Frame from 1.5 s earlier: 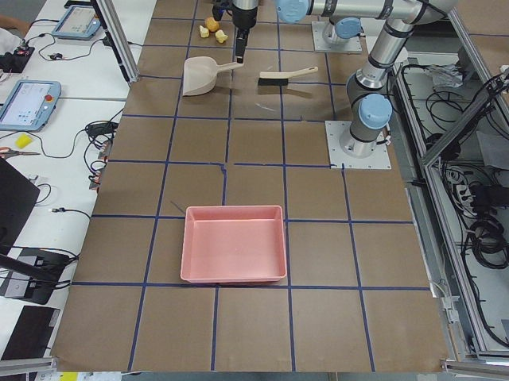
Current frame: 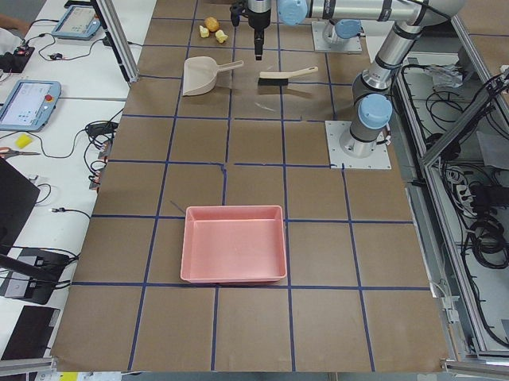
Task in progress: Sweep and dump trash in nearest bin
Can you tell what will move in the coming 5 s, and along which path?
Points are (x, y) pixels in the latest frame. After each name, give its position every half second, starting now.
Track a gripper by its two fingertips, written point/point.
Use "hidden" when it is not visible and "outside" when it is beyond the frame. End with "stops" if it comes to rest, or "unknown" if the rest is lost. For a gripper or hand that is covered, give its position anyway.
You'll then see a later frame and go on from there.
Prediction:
beige hand brush with black bristles: (284, 77) (284, 77) (284, 77) (284, 77) (284, 77) (284, 77) (284, 77) (284, 77) (283, 73) (282, 67) (284, 60)
robot's left gripper: (259, 61)/(260, 45) (275, 66)/(276, 52) (288, 68)/(288, 55) (294, 69)/(294, 57) (297, 75)/(297, 63) (303, 76)/(303, 64) (304, 76)/(305, 64) (304, 76)/(304, 66) (303, 75)/(303, 70) (300, 70)/(300, 67) (304, 60)/(304, 57)
robot's right gripper: outside outside outside outside outside outside outside outside outside outside (232, 0)/outside

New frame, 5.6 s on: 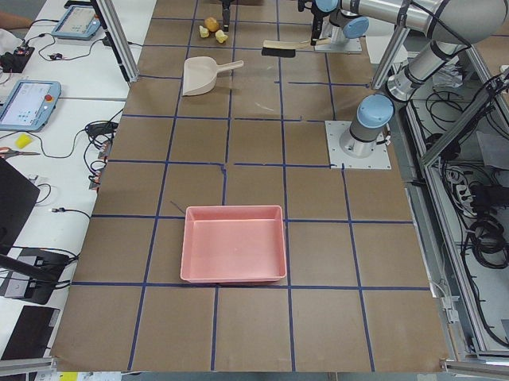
beige hand brush with black bristles: (291, 48) (277, 59) (264, 70) (253, 79) (250, 82) (248, 86) (248, 86) (244, 82) (235, 75) (227, 68) (220, 60)
beige dustpan: (205, 75) (205, 75) (205, 75) (205, 75) (205, 75) (205, 74) (203, 71) (202, 58) (204, 36) (206, 14) (208, 3)
robot's left gripper: (312, 47)/(312, 44) (304, 50)/(304, 47) (287, 64)/(287, 61) (276, 79)/(277, 75) (273, 83)/(274, 79) (273, 83)/(273, 79) (273, 83)/(274, 79) (272, 83)/(273, 79) (270, 83)/(270, 79) (254, 74)/(254, 70) (235, 52)/(236, 48)
robot's right gripper: (226, 32)/(227, 22) (223, 45)/(223, 36) (226, 64)/(225, 54) (232, 74)/(230, 63) (232, 74)/(231, 64) (231, 73)/(230, 67) (230, 70)/(229, 67) (225, 52)/(224, 48) (223, 13)/(220, 10) outside outside

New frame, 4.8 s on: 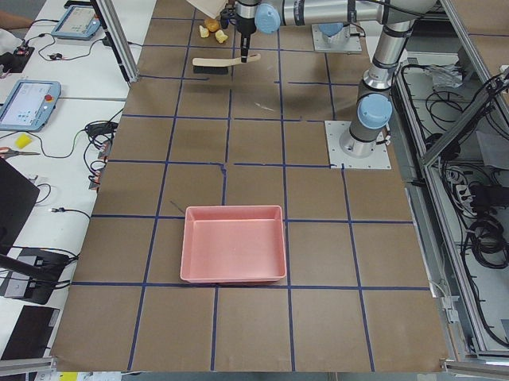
beige hand brush with black bristles: (222, 64) (217, 55) (212, 46) (209, 39) (213, 39) (217, 34) (221, 28) (224, 21) (224, 10) (224, 15) (224, 20)
beige dustpan: (208, 2) (209, 4) (210, 5) (212, 7) (212, 9) (212, 11) stops
pale yellow scrap: (221, 36) (221, 36) (221, 36) (221, 36) (221, 36) (224, 34) (227, 30) (230, 27) stops
robot's left gripper: (243, 62)/(244, 58) (228, 46)/(228, 42) (223, 43)/(224, 39) (226, 40)/(226, 37) (230, 40)/(230, 36) (238, 38)/(238, 35) (239, 30)/(239, 27) (241, 23)/(242, 20) (243, 12)/(244, 9) (244, 5)/(245, 2) (241, 15)/(243, 12)

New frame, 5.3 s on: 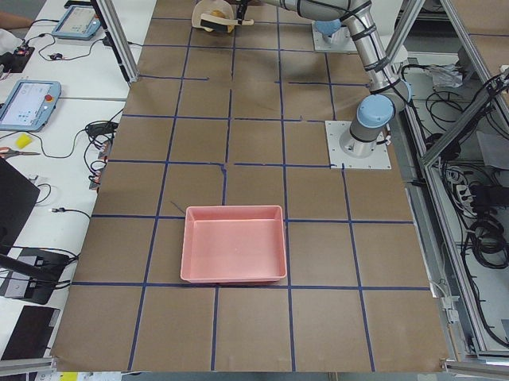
beige hand brush with black bristles: (224, 24) (225, 21) (226, 19) (227, 17) (228, 7) (229, 7) (230, 23) (231, 39) (237, 50) (252, 56) (267, 62)
robot's left gripper: (239, 26)/(241, 23) (240, 35)/(241, 32) (241, 30)/(242, 27) (243, 20)/(244, 17) (244, 7)/(245, 4) (247, 2)/outside (244, 11)/(246, 9) (239, 29)/(241, 27) (256, 54)/(257, 51) (278, 61)/(278, 58) (290, 57)/(289, 54)

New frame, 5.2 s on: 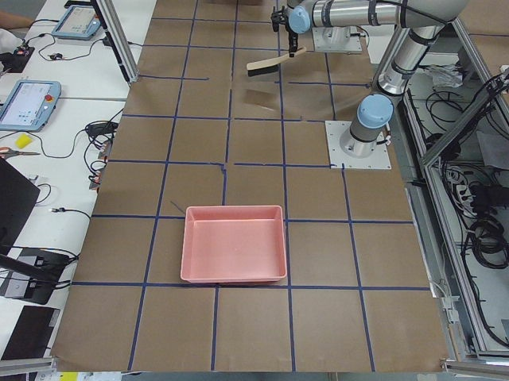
beige hand brush with black bristles: (272, 64) (275, 67) (279, 71) (281, 72) (282, 72) (285, 74) (288, 76) (290, 77) stops
beige dustpan: hidden hidden hidden hidden hidden hidden hidden (211, 2) (202, 12) (193, 23) (188, 32)
robot's left gripper: (291, 58)/(291, 54) (293, 61)/(293, 57) (297, 67)/(297, 63) (299, 69)/(299, 65) (300, 67)/(300, 63) (305, 68)/(305, 64) (308, 71)/(307, 68) (309, 73)/(308, 69) (311, 75)/(310, 71) stops
robot's right gripper: outside outside outside outside outside outside outside outside (220, 1)/outside (214, 17)/(213, 14) (212, 27)/(212, 24)

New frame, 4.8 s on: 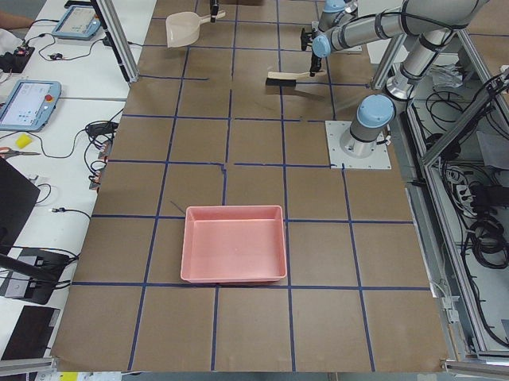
beige dustpan: (188, 29) (188, 35) (189, 42) (192, 50) (196, 58) (200, 62) (203, 66) (205, 70) stops
robot's left gripper: (311, 77)/(311, 74) (310, 76)/(310, 72) (310, 76)/(309, 66) (306, 66)/(307, 53) (294, 65)/(298, 53) (278, 72)/(282, 60) (259, 67)/(263, 53) (251, 65)/(254, 49) (250, 69)/(253, 53) stops
robot's right gripper: (213, 24)/(212, 21) (213, 30)/(212, 27) (214, 36)/(213, 33) (218, 48)/(218, 44) (220, 52)/(221, 48) (223, 56)/(224, 53) (230, 64)/(230, 60) (230, 65)/(230, 61) (230, 67)/(230, 63) (230, 69)/(230, 62) (226, 64)/(226, 55)

